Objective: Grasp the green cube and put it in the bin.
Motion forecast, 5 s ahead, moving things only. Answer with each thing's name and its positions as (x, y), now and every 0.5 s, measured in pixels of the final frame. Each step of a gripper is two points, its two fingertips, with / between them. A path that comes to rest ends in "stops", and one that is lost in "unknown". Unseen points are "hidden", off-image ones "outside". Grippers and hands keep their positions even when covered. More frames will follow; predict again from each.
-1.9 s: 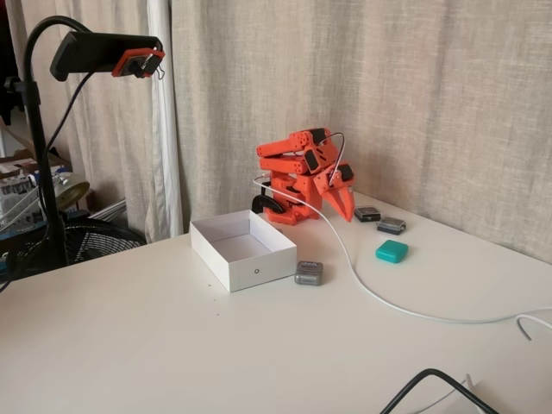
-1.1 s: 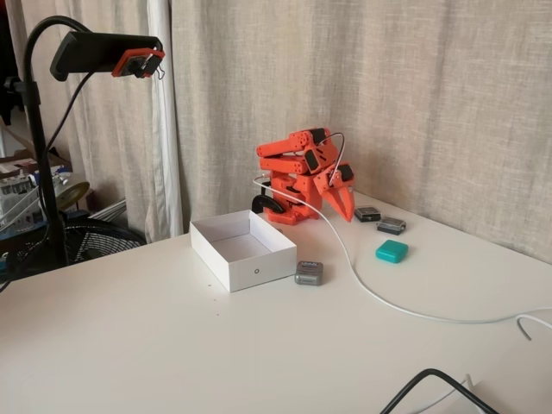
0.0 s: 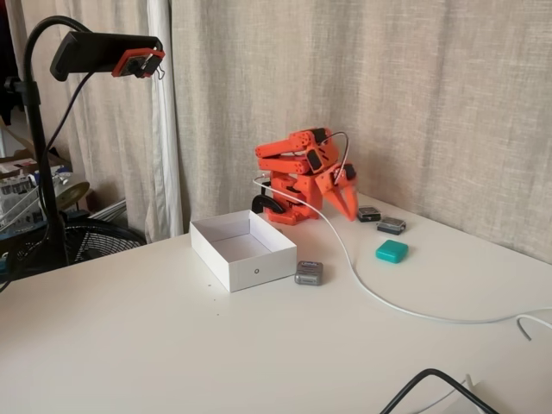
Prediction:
teal green square case: (392, 251) (392, 251) (392, 251) (392, 251) (392, 251) (392, 251) (392, 251) (392, 251) (391, 251) (386, 251) (379, 250)
gripper: (353, 220)/(353, 220) (374, 172)/(406, 152) (378, 205)/(433, 207) (366, 232)/(418, 239) (372, 237)/(424, 242) (363, 241)/(414, 248) (366, 248)/(417, 255) (364, 252)/(406, 260) (358, 251)/(399, 262) (358, 252)/(393, 262) (360, 256)/(383, 262)

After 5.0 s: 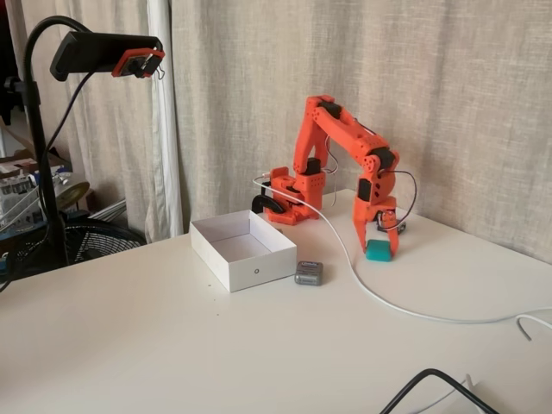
teal green square case: (379, 250) (379, 250) (392, 239) (388, 214) (319, 197) (270, 224) hidden hidden hidden hidden hidden
gripper: (360, 256)/(383, 262) (360, 256)/(381, 261) (370, 253)/(391, 256) (387, 227)/(409, 221) (310, 205)/(324, 193) (261, 235)/(272, 231) (259, 236)/(286, 228) (358, 187)/(388, 141) (378, 172)/(386, 125) (346, 210)/(370, 192) (343, 224)/(350, 220)

